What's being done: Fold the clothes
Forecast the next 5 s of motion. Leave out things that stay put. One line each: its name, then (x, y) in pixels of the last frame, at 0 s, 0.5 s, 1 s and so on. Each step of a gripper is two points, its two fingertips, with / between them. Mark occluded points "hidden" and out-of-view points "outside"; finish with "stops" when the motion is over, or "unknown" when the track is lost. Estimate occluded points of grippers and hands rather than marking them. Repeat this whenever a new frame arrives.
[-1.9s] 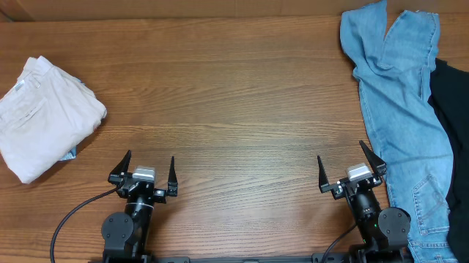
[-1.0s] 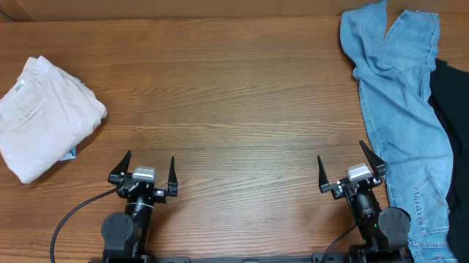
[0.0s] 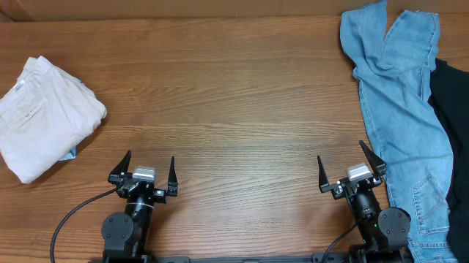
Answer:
robot's left gripper: (130, 152)/(170, 156) (130, 152)/(170, 156) (130, 152)/(170, 156) (130, 152)/(170, 156) (130, 152)/(170, 156) (130, 152)/(170, 156) (130, 152)/(170, 156) (130, 152)/(170, 156) (120, 157)/(160, 155) (105, 150)/(150, 144) (103, 146)/(149, 140)
robot's right gripper: (320, 157)/(359, 142) (320, 157)/(359, 142) (320, 157)/(359, 142) (320, 157)/(359, 142) (320, 157)/(359, 142) (320, 157)/(359, 142) (320, 157)/(359, 142) (328, 151)/(369, 143) (350, 135)/(392, 137) (357, 114)/(400, 122) (453, 164)/outside

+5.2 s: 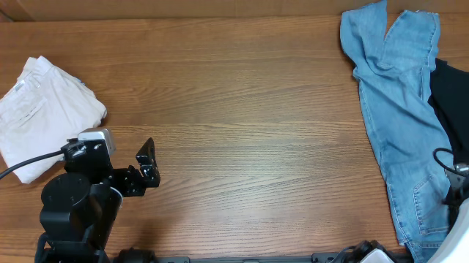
black shirt: (460, 142) (460, 142) (460, 142) (460, 141) (460, 137) (427, 128) (385, 119) (368, 115) (368, 115) (368, 115) (349, 114)
blue jeans: (405, 121) (405, 121) (405, 121) (405, 121) (405, 121) (402, 126) (399, 132) (397, 134) (397, 134) (397, 134) (392, 136)
robot's left gripper: (102, 144)/(148, 138) (102, 144)/(148, 138) (102, 145)/(148, 140) (103, 146)/(148, 140) (102, 146)/(148, 140) (102, 144)/(148, 138) (102, 144)/(148, 138) (143, 118)/(182, 118) (240, 114)/(270, 120) (267, 134)/(273, 134) (246, 96)/(246, 96)
robot's right gripper: (461, 184)/outside (449, 206)/outside (446, 216)/(468, 247) (456, 233)/outside outside (385, 74)/(385, 75) (272, 72)/(281, 71) (346, 48)/(382, 51) (430, 68)/(467, 85) stops

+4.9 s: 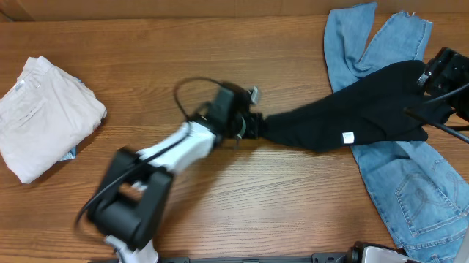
black shirt: (366, 113) (277, 117) (242, 118) (242, 118) (242, 118) (242, 118) (242, 118) (242, 118) (231, 101) (184, 107) (179, 107)
blue jeans: (397, 134) (370, 144) (359, 148) (359, 148) (359, 148) (359, 148) (359, 148) (359, 148) (359, 148) (359, 148) (362, 151)
robot's left gripper: (262, 119)/(262, 119) (112, 52)/(141, 42) (169, 100)/(202, 92) (251, 146)/(283, 153) (244, 134)/(257, 137) (243, 133)/(264, 138) (271, 139)/(295, 147) (282, 134)/(283, 134) (198, 78)/(198, 78) (101, 78)/(101, 78) (127, 78)/(127, 78)
robot's right gripper: (429, 68)/(465, 85) (430, 66)/(466, 84) (426, 70)/(462, 88) (424, 71)/(459, 88) (423, 71)/(458, 88) (423, 71)/(458, 88) (423, 71)/(458, 88) (423, 71)/(458, 88) (410, 70)/(445, 86) (370, 76)/(400, 87) (294, 122)/(310, 122)

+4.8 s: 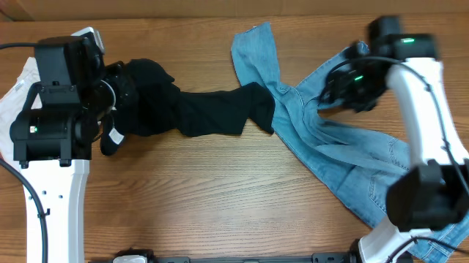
black shirt: (179, 107) (180, 107) (180, 108) (180, 109) (180, 109) (180, 109) (180, 109) (180, 109) (191, 99) (209, 87) (214, 91)
blue jeans: (361, 150) (364, 153) (392, 140) (421, 127) stops
robot's left gripper: (122, 77)/(122, 77) (128, 79)/(128, 79) (128, 88)/(128, 88) (126, 89)/(127, 89) (120, 91)/(121, 90) (119, 91)/(120, 90) (119, 91)/(120, 90) (119, 91)/(120, 90) (114, 86)/(114, 86) (81, 59)/(82, 59) (83, 42)/(83, 42)
robot's right gripper: (320, 103)/(343, 107) (285, 129)/(302, 127) (359, 114)/(380, 120) (390, 82)/(411, 94) (281, 110)/(304, 108) (228, 143)/(247, 132) (225, 144)/(247, 131) (225, 135)/(240, 128) (251, 128)/(251, 128) (355, 48)/(355, 48) (343, 37)/(343, 37)

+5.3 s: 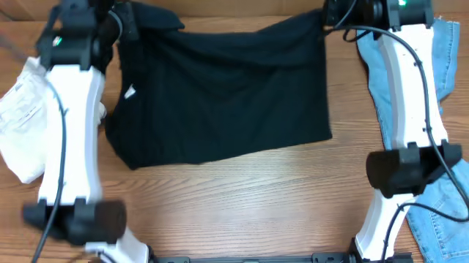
black shirt: (218, 92) (149, 59) (192, 62) (238, 111) (224, 139) (224, 140) (224, 140) (224, 140) (224, 140) (224, 139) (224, 106)
robot's left gripper: (118, 13)/(118, 13) outside outside (163, 54)/(163, 54) (172, 57)/(173, 57) (165, 70)/(165, 70) (164, 70)/(164, 70) (164, 70)/(164, 70) (164, 70)/(164, 70) (163, 70)/(164, 70) (147, 56)/(147, 56)
robot's right gripper: (327, 10)/(330, 10) (371, 7)/(375, 7) (333, 33)/(354, 37) (355, 36)/(377, 41) (330, 50)/(356, 55) (254, 117)/(274, 115) (238, 129)/(256, 122) (239, 123)/(255, 118) (241, 123)/(247, 121) (245, 124)/(245, 124) (310, 49)/(311, 49)

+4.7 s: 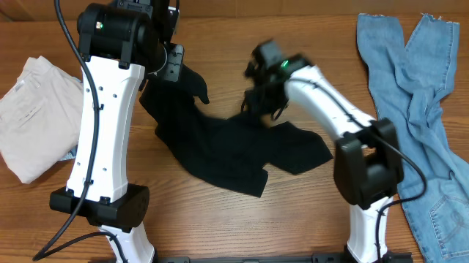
black shirt: (224, 139) (224, 84) (209, 95) (214, 118) (221, 122) stops
robot's left gripper: (161, 68)/(161, 68) (126, 43)/(126, 43) (72, 54)/(74, 54) (117, 47)/(118, 47) (158, 48)/(158, 48) (163, 48)/(163, 48) (163, 49)/(163, 49) (163, 49)/(163, 49) (163, 51)/(163, 51) (162, 54)/(163, 54) (152, 43)/(152, 43)
robot's right gripper: (254, 112)/(254, 112) (341, 49)/(341, 49) (366, 50)/(366, 50) (342, 83)/(342, 83) (318, 91)/(320, 92) (308, 97)/(325, 98) (296, 113)/(309, 114) (294, 115)/(307, 116) (300, 115)/(300, 115) (316, 89)/(316, 89) (343, 79)/(343, 79)

